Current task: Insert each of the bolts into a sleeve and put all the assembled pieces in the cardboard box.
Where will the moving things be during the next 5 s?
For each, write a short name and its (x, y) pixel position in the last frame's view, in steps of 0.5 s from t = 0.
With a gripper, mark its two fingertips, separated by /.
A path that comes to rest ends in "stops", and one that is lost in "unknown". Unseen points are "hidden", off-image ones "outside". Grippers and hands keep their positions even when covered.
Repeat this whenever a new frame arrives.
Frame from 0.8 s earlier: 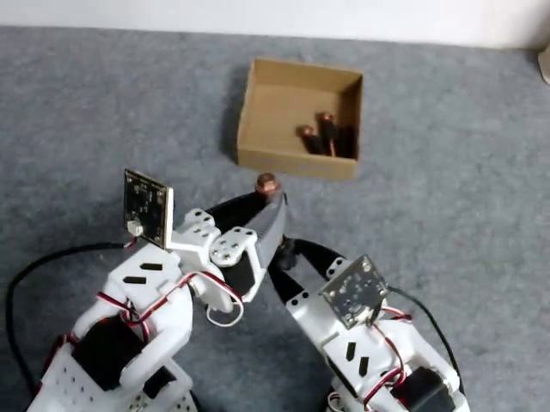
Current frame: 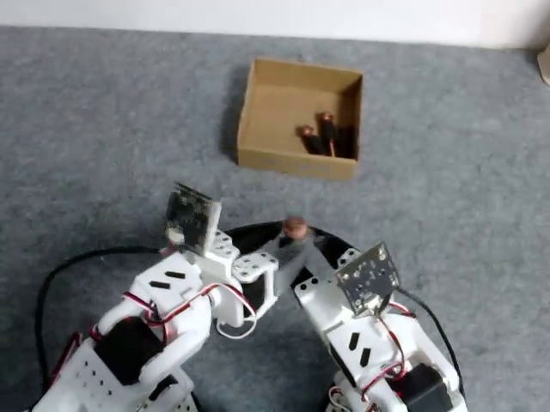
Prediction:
copper bolt: (295, 232) (294, 235) (294, 237) (292, 239) (290, 237) (284, 182) hidden hidden hidden hidden (301, 144)
black sleeve: (295, 245) (294, 245) (294, 245) (292, 244) (290, 241) (286, 186) hidden hidden hidden hidden (304, 146)
left gripper: (285, 225)/(308, 234) (267, 208)/(294, 226) (249, 192)/(280, 218) (196, 153)/(218, 175) (119, 109)/(128, 121) (87, 172)/(101, 176) (102, 233)/(117, 233) (117, 252)/(131, 251) (113, 253)/(126, 252) (113, 252)/(126, 251) (116, 256)/(130, 255)
right gripper: (282, 245)/(308, 228) (282, 243)/(306, 229) (281, 242)/(304, 230) (280, 241)/(302, 230) (277, 238)/(299, 227) (273, 191)/(295, 179) (290, 146)/(310, 138) (306, 130)/(325, 126) (304, 129)/(325, 125) (305, 126)/(333, 121) (314, 134)/(360, 126)

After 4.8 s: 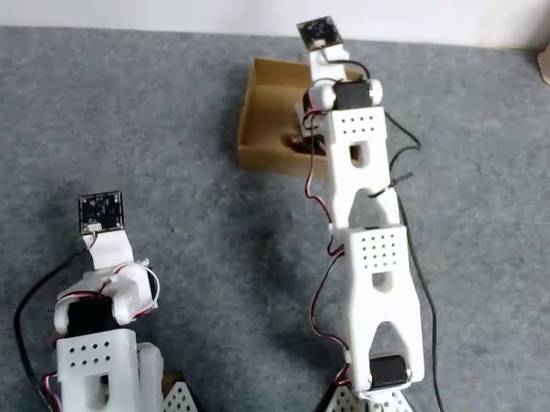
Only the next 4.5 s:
left gripper: (113, 252)/(126, 251) (122, 262)/(136, 261) (132, 271)/(146, 271) (138, 275)/(152, 275) (138, 275)/(152, 275) (138, 275)/(152, 275) (142, 281)/(155, 282) (146, 283)/(159, 285) stops
right gripper: (306, 126)/(342, 120) (325, 146)/(386, 134) (344, 166)/(429, 149) (352, 241)/(437, 217) (363, 275)/(432, 270) (378, 291)/(449, 298) (392, 299)/(444, 314) (379, 293)/(399, 297) stops

